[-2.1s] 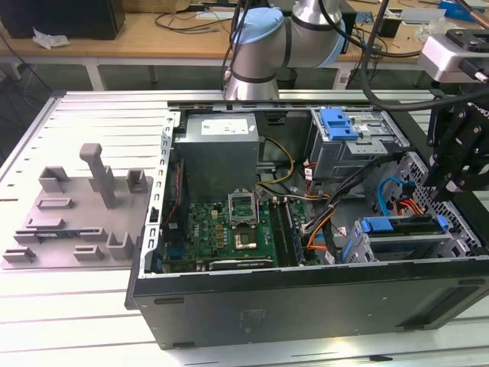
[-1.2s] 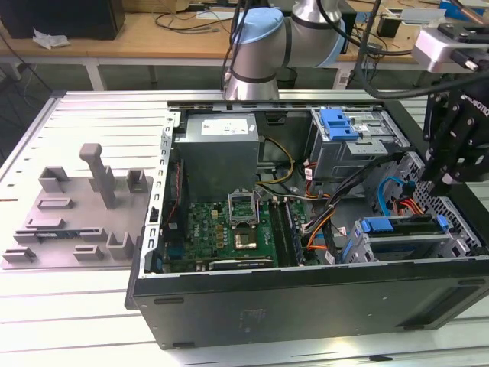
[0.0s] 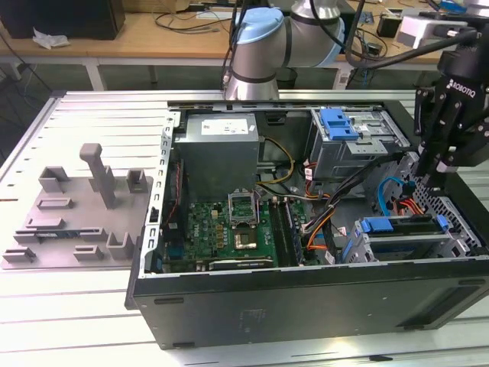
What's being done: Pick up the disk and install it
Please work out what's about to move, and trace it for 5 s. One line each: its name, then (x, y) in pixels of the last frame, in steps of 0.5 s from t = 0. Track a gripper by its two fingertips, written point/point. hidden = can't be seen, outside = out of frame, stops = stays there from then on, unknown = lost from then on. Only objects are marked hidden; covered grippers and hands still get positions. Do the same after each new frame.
gripper: (421, 177)/(430, 186) (416, 178)/(425, 187) (410, 179)/(419, 188) (410, 183)/(418, 192) (405, 185)/(414, 194) stops

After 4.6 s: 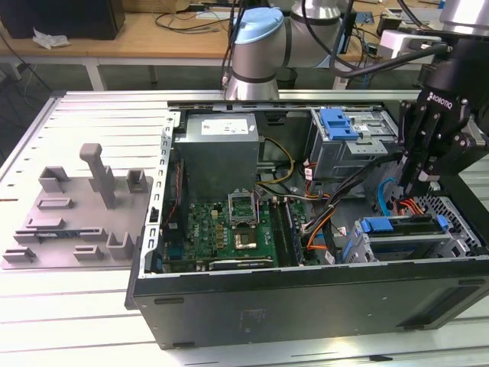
gripper: (406, 186)/(414, 195) (407, 186)/(414, 195) (409, 189)/(411, 192) (409, 189)/(411, 192) (409, 189)/(411, 191) (411, 192)/(413, 194) (414, 195)/(416, 198) (418, 198)/(420, 202) (415, 200)/(417, 204) stops

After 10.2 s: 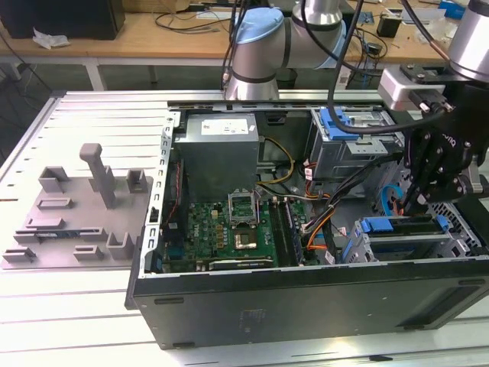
gripper: (411, 207)/(413, 210) (411, 208)/(413, 211) (411, 209)/(413, 212) (411, 210)/(413, 213) (411, 210)/(413, 214) (410, 212)/(412, 215) (409, 213)/(412, 216) (409, 214)/(411, 218) (408, 215)/(411, 219) (407, 214)/(411, 221) (408, 208)/(415, 219)

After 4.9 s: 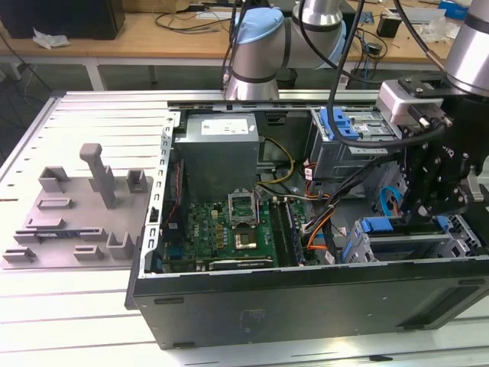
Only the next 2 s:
gripper: (408, 209)/(415, 221) (410, 199)/(418, 211) (413, 184)/(420, 195) (419, 178)/(421, 181) (421, 180)/(421, 180)

